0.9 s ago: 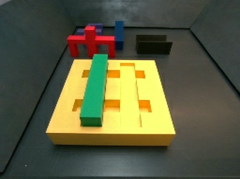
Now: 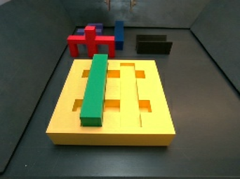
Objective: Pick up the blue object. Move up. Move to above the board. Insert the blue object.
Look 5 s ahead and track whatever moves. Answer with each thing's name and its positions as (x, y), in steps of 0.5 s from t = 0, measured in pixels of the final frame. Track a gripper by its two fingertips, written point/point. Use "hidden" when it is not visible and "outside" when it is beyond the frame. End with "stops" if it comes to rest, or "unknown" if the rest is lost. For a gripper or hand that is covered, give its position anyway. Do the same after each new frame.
robot gripper: (109, 10)/(131, 11) (109, 22)/(130, 23) (109, 34)/(129, 35) (112, 34)/(127, 34) (114, 33)/(125, 34) (115, 32)/(126, 33) (117, 31)/(128, 31) outside outside outside outside

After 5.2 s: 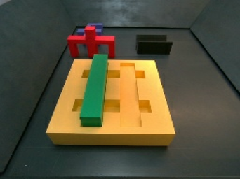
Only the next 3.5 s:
blue rectangular bar: hidden hidden (140, 24) (146, 53) (135, 76) (131, 87) (130, 89) (131, 91)
robot gripper: outside outside (118, 20)/(146, 19) (129, 49)/(154, 48) (122, 72)/(144, 72) (120, 82)/(140, 82) (119, 85)/(140, 85) (120, 86)/(141, 86)

